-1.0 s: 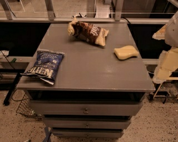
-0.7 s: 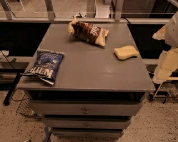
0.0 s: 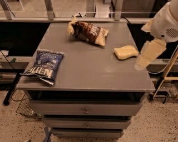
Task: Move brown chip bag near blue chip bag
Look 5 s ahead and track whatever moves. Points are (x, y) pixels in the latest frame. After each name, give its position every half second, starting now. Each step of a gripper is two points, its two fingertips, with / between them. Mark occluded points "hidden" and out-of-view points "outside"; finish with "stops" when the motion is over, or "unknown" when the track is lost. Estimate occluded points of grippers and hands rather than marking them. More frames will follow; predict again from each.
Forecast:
brown chip bag: (88, 32) (88, 32) (88, 32) (88, 32) (88, 32) (87, 33) (80, 33) (70, 34) (62, 37) (64, 43) (64, 44)
robot gripper: (138, 69)/(142, 29) (110, 52)/(116, 20) (90, 46)/(96, 17) (79, 41)/(85, 17) (75, 35)/(80, 16) (77, 29)/(77, 22) (72, 26)/(72, 22) (65, 25)/(65, 22) (57, 26)/(57, 23) (58, 32)/(58, 28) (58, 34)/(58, 30)

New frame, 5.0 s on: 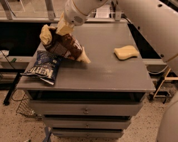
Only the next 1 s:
brown chip bag: (64, 44) (64, 46) (64, 50)
robot gripper: (58, 34)/(58, 30) (59, 38)/(58, 27) (63, 49)/(58, 15)

